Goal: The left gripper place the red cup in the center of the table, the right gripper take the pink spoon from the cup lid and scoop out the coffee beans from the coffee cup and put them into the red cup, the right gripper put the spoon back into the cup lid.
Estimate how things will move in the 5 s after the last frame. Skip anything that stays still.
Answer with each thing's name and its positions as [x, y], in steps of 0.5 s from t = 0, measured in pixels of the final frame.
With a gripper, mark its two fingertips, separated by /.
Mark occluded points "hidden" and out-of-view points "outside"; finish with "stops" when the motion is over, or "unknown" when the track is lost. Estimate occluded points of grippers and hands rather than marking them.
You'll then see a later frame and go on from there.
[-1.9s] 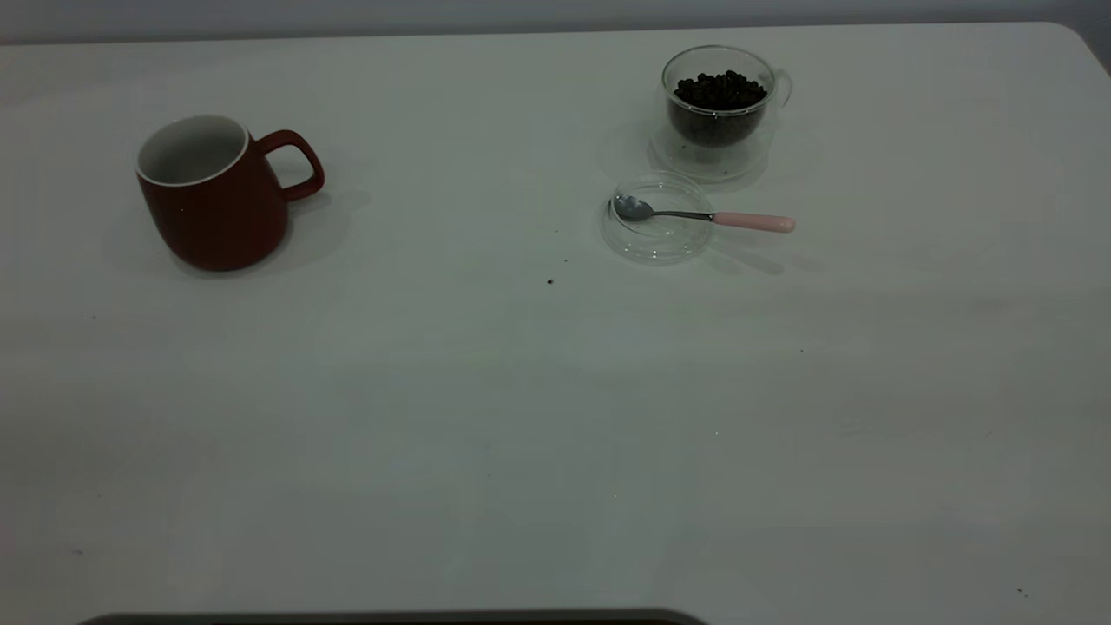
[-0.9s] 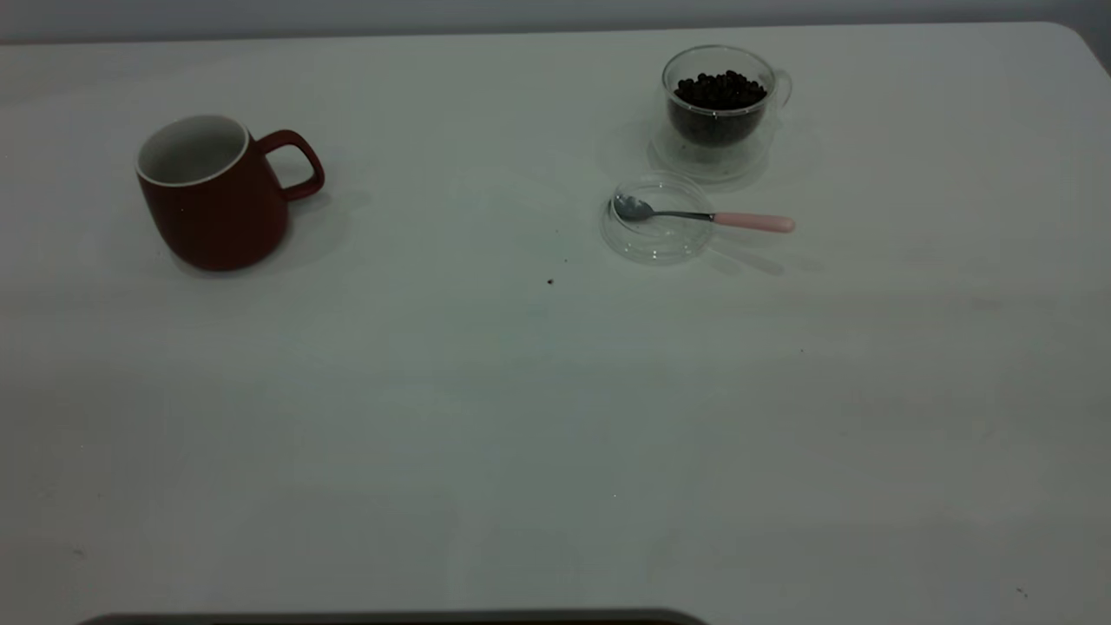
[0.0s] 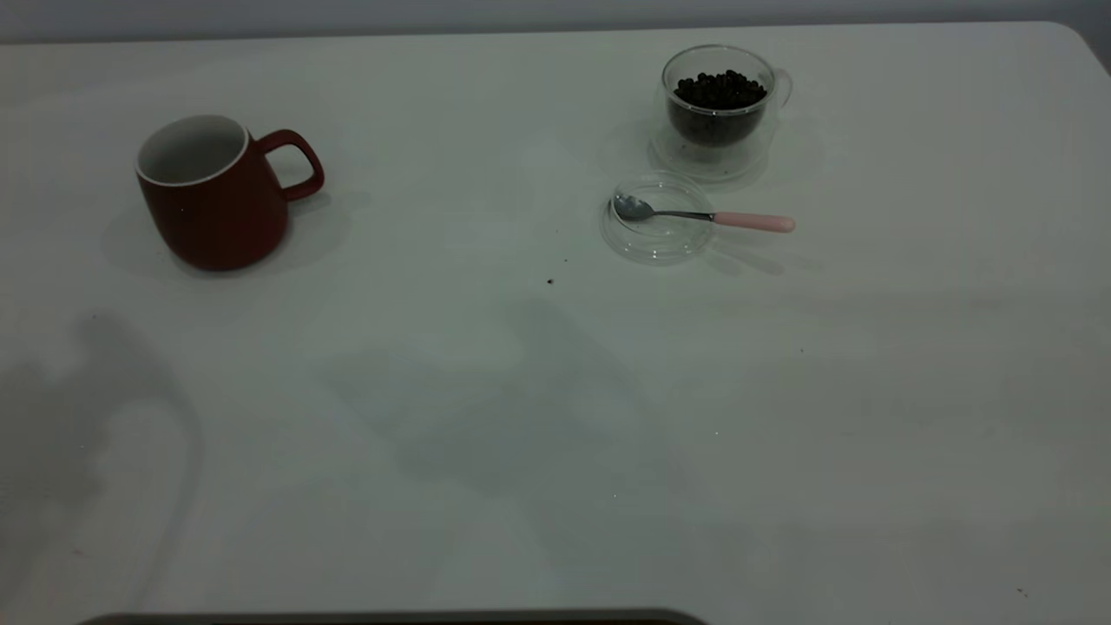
red cup: [222, 191] [222, 191] [222, 191] [333, 194] [413, 194] [448, 188] [460, 186] stops
robot's left gripper: outside outside [103, 122]/[105, 190] [229, 142]/[224, 209] [368, 140]/[386, 205] [278, 85]/[328, 142] outside outside outside outside outside

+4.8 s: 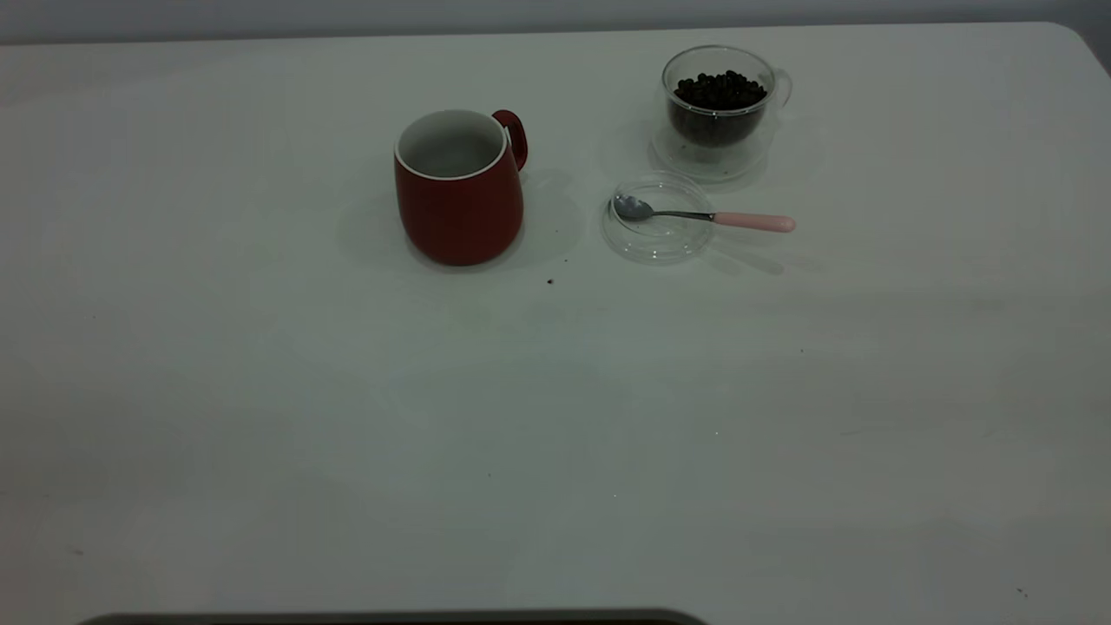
robot's right gripper: outside outside outside outside outside outside outside outside outside/[1024, 8] [843, 150]/[889, 209] [798, 204]/[829, 260]

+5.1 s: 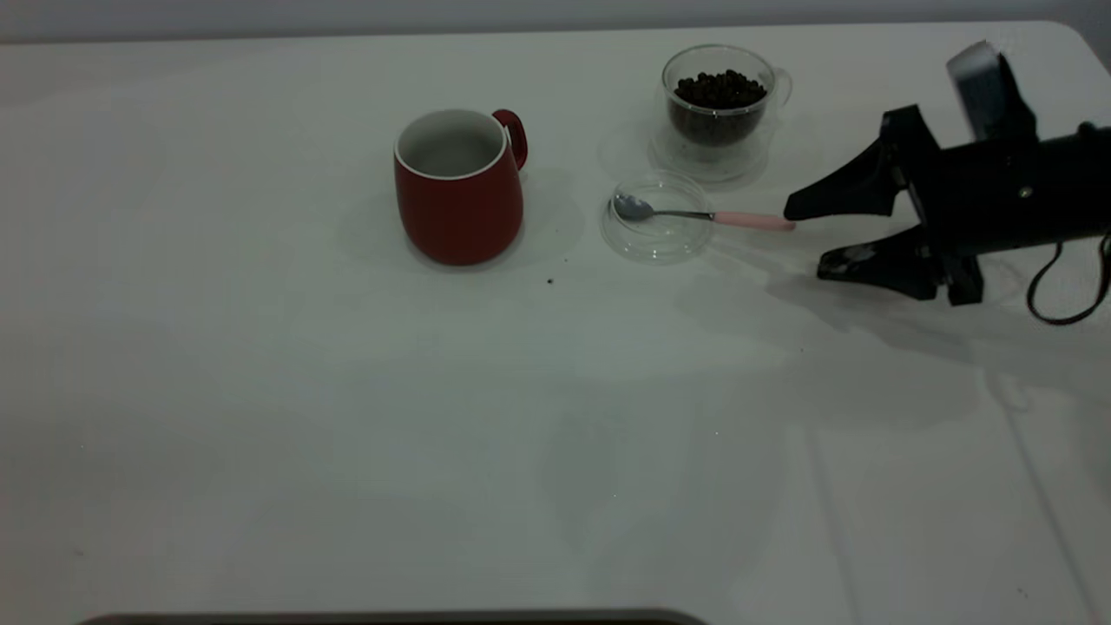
pink-handled spoon: [703, 215] [703, 215] [702, 214] [700, 210] [699, 203] [719, 205] [729, 127] [806, 38] [800, 82] [797, 85] [808, 77]
robot's right gripper: [792, 208]/[822, 264] [770, 196]/[797, 251] [746, 189]/[772, 244] [753, 204]/[765, 228] [754, 189]/[763, 208] [790, 198]/[795, 209] [818, 110]/[823, 120] [882, 9]/[889, 18] [862, 63]/[868, 71] [858, 61]/[863, 71] [867, 69]/[871, 81]

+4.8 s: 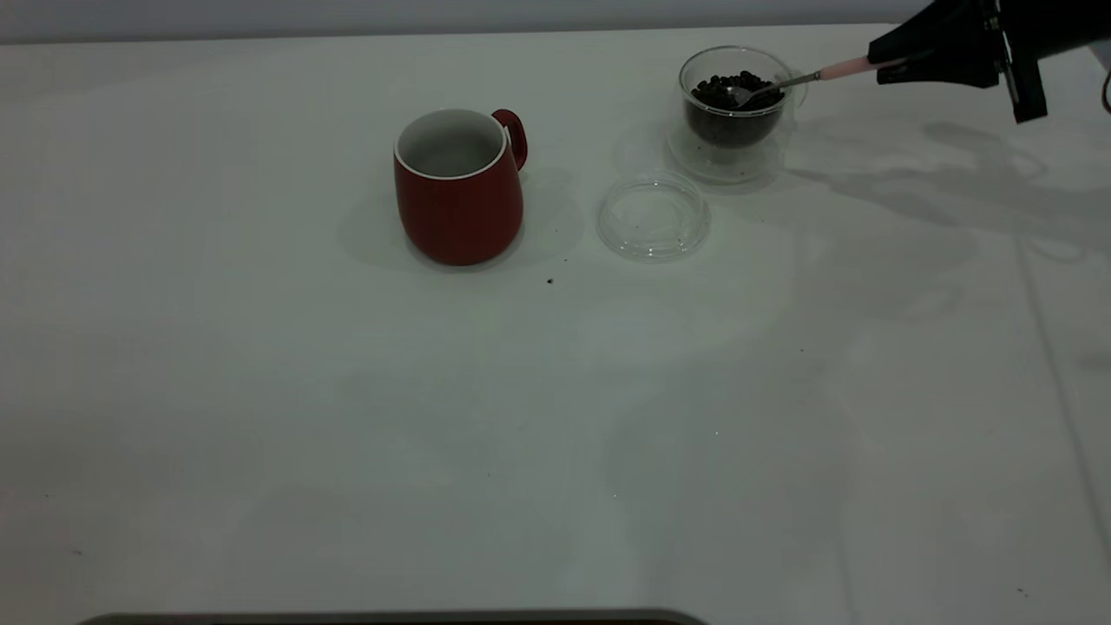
pink-handled spoon: [807, 78] [809, 76] [828, 70] [770, 21] [617, 58] [564, 64] [553, 62] [586, 75] [659, 105] [733, 134] [738, 196]
spoonful of coffee beans: [720, 94] [720, 84] [741, 74] [681, 31] [527, 77] [472, 84] [457, 80] hidden hidden hidden hidden
robot's right gripper: [874, 60]/[879, 72] [878, 69]/[879, 82] [904, 62]/[906, 75] [851, 9]/[853, 22] [689, 35]/[693, 48] [632, 43]/[637, 55] [635, 45]/[640, 53] [633, 41]/[637, 46] [715, 21]/[718, 33] [810, 132]/[812, 145] [811, 193]/[815, 205]

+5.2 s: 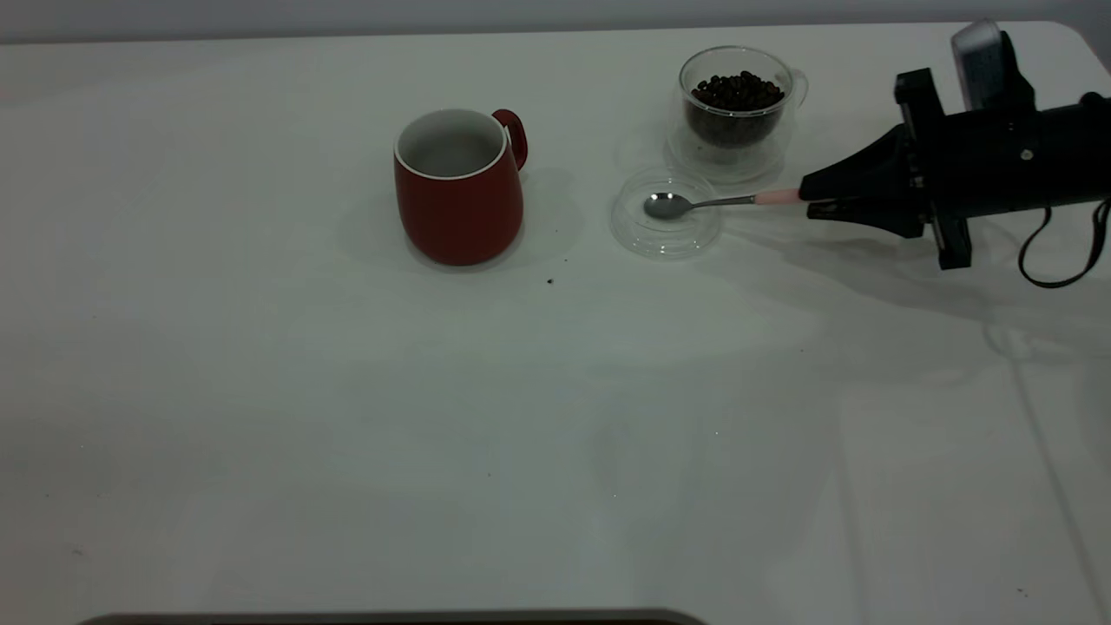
pink-handled spoon: [738, 201] [695, 206] stops
robot's right gripper: [805, 193]/[810, 203] [760, 198]/[765, 208] [758, 185]/[773, 217] [758, 179]/[785, 233] [850, 152]/[890, 203] outside outside outside outside outside outside

